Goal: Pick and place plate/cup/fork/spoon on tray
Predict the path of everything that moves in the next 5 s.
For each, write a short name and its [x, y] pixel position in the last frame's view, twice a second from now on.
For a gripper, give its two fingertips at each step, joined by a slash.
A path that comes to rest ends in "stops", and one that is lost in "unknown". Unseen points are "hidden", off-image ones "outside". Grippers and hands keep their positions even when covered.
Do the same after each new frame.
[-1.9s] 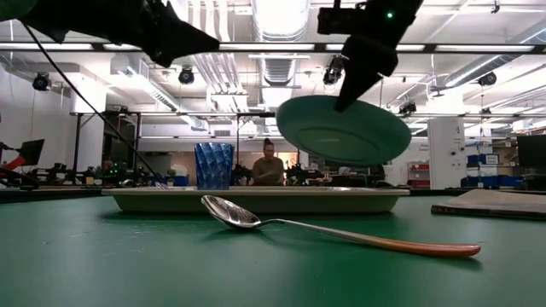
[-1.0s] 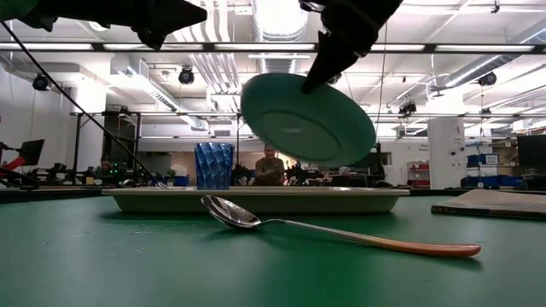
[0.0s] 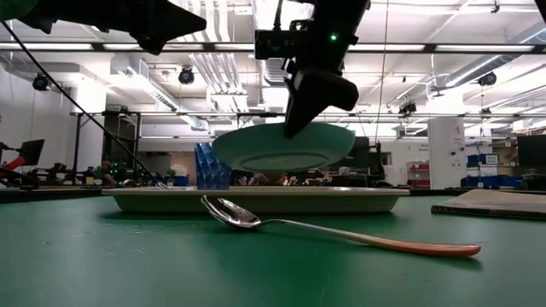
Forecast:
teal plate: [283, 148] [273, 152] [269, 161] [267, 168] [263, 169] [261, 171] [263, 177] [264, 184] stops
robot's right gripper: [273, 115]/[273, 114] [261, 113]/[261, 113] [255, 126]/[255, 125] [249, 129]/[249, 128] [248, 134]/[248, 133] [244, 132]/[244, 132] [247, 141]/[247, 141] [249, 147]/[249, 147] stops

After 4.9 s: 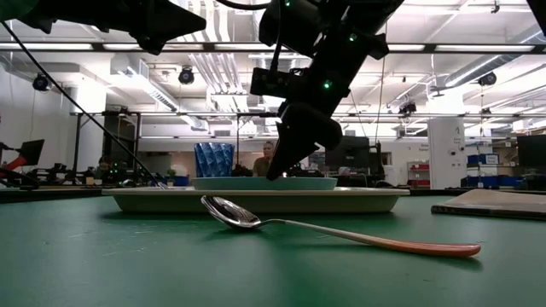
metal spoon with brown handle: [333, 231] [333, 231] [333, 231] [333, 231] [333, 231] [333, 231] [333, 231] [333, 231] [332, 231] [326, 232] [318, 201]
robot's right gripper: [248, 150]/[248, 150] [246, 150]/[247, 150] [244, 121]/[246, 122] [255, 74]/[256, 82] [271, 56]/[272, 70] outside/[241, 25] [253, 32]/[258, 57] [220, 106]/[237, 117] [230, 153]/[250, 159] [227, 166]/[240, 169] [230, 167]/[231, 167]

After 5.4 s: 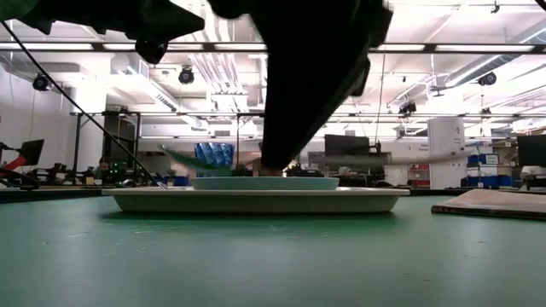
metal spoon with brown handle: [311, 159] [335, 91] [350, 38] [329, 51] [317, 80] [306, 104] [304, 120] [302, 133] [298, 143] [290, 151] [281, 160]
robot's left gripper: [201, 24]/[201, 24] [201, 25]/[201, 24] [201, 25]/[201, 24] [201, 25]/[201, 25] [201, 25]/[201, 25] [199, 34]/[199, 34] [195, 47]/[195, 47] stops
robot's right gripper: [239, 93]/[239, 94] [324, 10]/[324, 11] [332, 4]/[332, 5] [321, 32]/[321, 32] [310, 71]/[310, 71] [299, 93]/[299, 93] [287, 101]/[287, 101] [291, 125]/[291, 125] [288, 127]/[288, 127] [278, 138]/[278, 138] [265, 144]/[265, 144]

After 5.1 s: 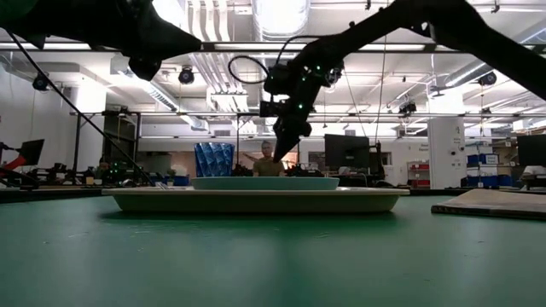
metal spoon with brown handle: [280, 162] [281, 177] hidden hidden hidden hidden hidden hidden hidden hidden hidden
robot's right gripper: [266, 146]/[266, 146] [267, 159]/[267, 159] [261, 165]/[261, 165] [257, 167]/[257, 167] [256, 172]/[256, 172] [257, 177]/[257, 177] [256, 175]/[256, 174] [258, 145]/[258, 145] [254, 126]/[254, 126] [244, 77]/[244, 79] [262, 56]/[262, 58]

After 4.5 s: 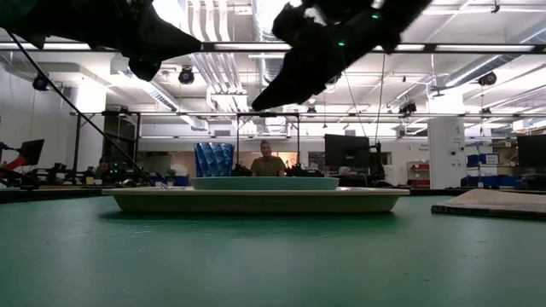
robot's left gripper: [197, 45]/[197, 45] [197, 45]/[197, 45] [197, 46]/[197, 45] [197, 46]/[197, 46] [198, 47]/[198, 47] [198, 48]/[198, 48] [198, 48]/[198, 48] [159, 20]/[159, 19] [131, 24]/[131, 23] [134, 41]/[134, 40] [138, 63]/[137, 63]
robot's right gripper: [244, 77]/[244, 79] [262, 56]/[262, 58] [287, 1]/[286, 3] [333, 0]/[332, 3] [356, 30]/[355, 32] [407, 12]/[406, 14] [401, 17]/[400, 20] outside/[411, 2] [418, 28]/[417, 29] [437, 40]/[435, 41] [429, 69]/[428, 70]

